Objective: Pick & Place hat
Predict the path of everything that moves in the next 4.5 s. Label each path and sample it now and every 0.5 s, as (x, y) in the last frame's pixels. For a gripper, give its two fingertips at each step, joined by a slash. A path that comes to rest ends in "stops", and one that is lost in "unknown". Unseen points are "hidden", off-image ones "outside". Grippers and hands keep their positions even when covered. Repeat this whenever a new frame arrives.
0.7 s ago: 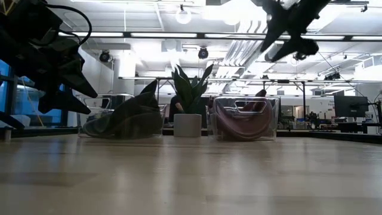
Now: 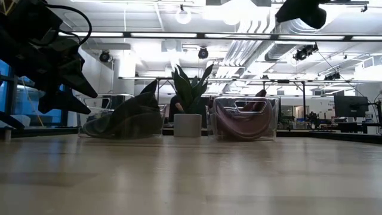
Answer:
robot's right gripper: (275, 18)/(276, 22) (277, 35)/(277, 35) (291, 39)/(291, 39) (290, 47)/(290, 47) (295, 65)/(295, 65) (295, 71)/(295, 71) stops

